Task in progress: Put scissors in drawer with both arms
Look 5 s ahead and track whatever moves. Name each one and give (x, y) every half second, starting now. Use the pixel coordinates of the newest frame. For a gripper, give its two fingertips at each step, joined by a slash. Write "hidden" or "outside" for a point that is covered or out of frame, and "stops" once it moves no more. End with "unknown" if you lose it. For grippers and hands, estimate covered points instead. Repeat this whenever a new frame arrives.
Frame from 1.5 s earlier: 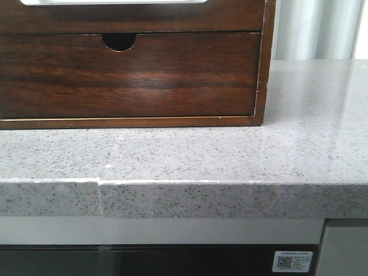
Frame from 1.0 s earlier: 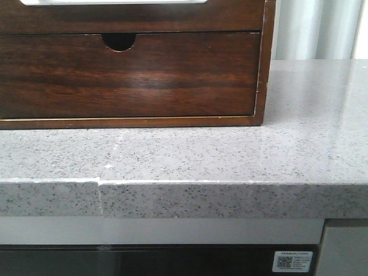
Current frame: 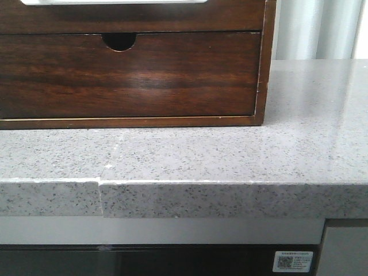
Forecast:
wooden drawer with white handle: (130, 16) (130, 16) (130, 16) (130, 16) (130, 16) (130, 16) (130, 16) (130, 16) (130, 15) (131, 15) (141, 19)
left gripper: outside outside outside outside outside outside (15, 30)/(4, 22) (42, 19)/(16, 7) (55, 11)/(27, 0) (55, 5)/(47, 0) outside

